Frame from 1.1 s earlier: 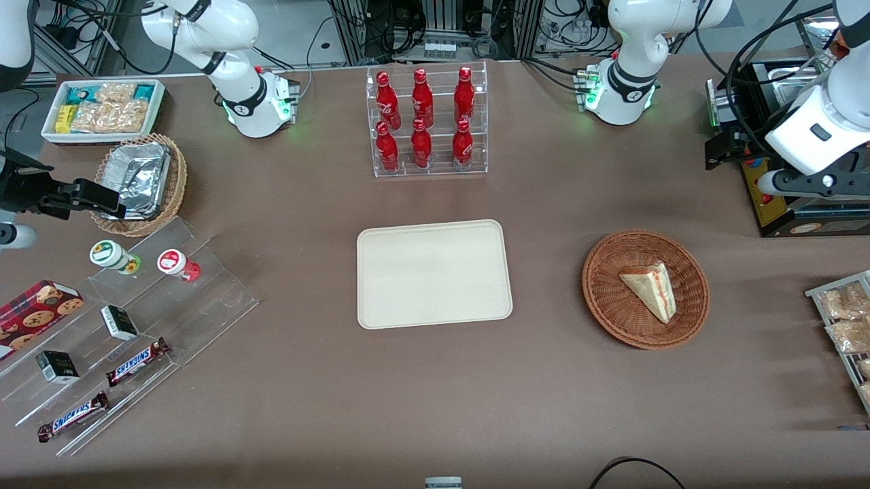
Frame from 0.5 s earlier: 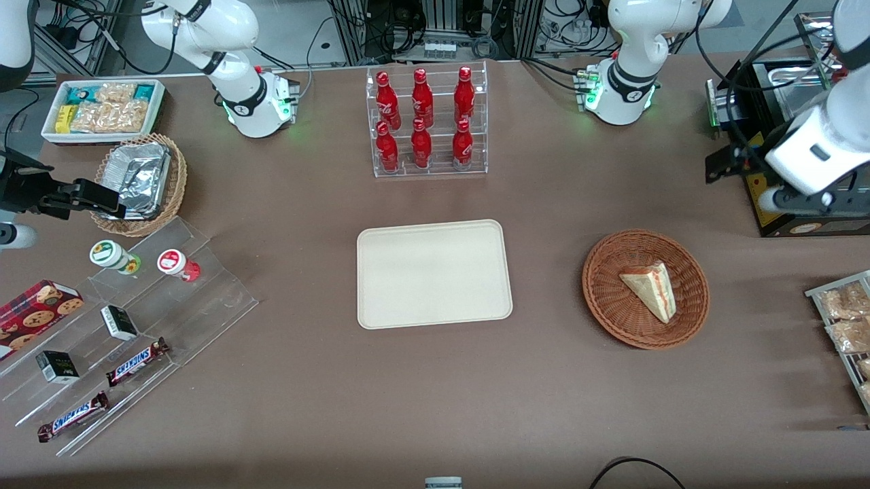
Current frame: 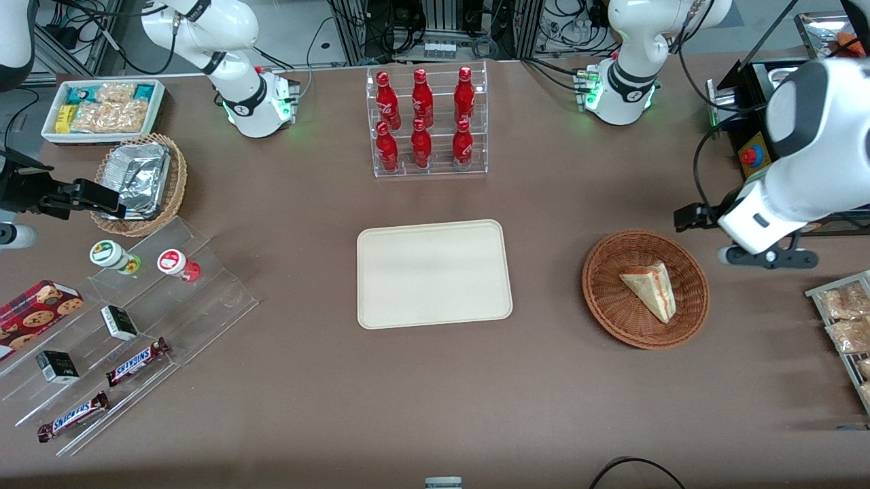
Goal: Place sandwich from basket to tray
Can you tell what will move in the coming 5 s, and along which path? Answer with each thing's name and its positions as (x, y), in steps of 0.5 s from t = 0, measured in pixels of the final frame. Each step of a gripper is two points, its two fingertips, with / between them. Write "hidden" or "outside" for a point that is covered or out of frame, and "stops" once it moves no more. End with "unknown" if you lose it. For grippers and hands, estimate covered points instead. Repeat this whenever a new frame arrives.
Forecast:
triangular sandwich: (652, 289) (652, 289) (652, 289) (652, 289) (652, 289) (652, 289) (650, 282) (592, 280) (523, 278) (465, 277) (435, 278)
gripper: (679, 228)/(728, 230) (656, 256)/(700, 256) (652, 275)/(689, 263) (650, 288)/(679, 266) (642, 290)/(669, 270) (645, 284)/(656, 276) (652, 270)/(657, 267) (591, 264)/(597, 263) (519, 262)/(525, 261) (460, 258)/(466, 258) (433, 263)/(438, 262)

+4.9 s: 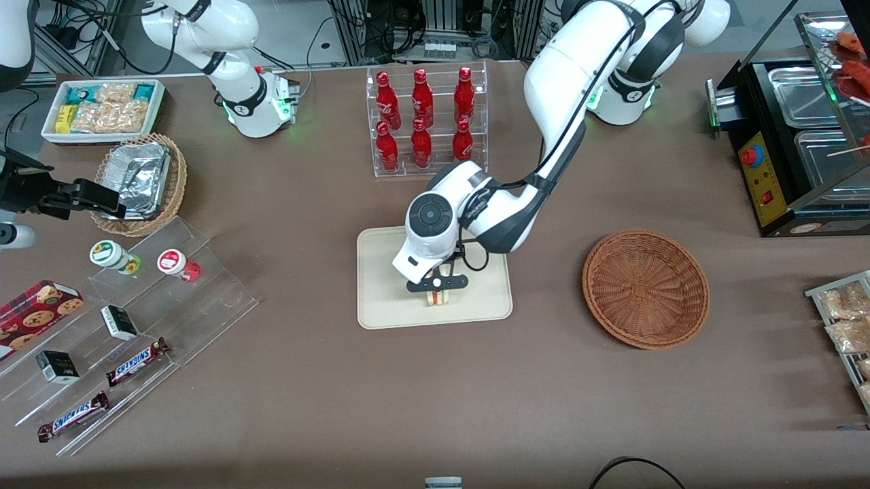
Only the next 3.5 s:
gripper: (434, 262)/(440, 261) (433, 266)/(439, 265) (432, 266)/(438, 265) (422, 270)/(442, 267) (415, 266)/(454, 261) (462, 280)/(505, 275) (542, 285)/(588, 285) (613, 251)/(661, 256)

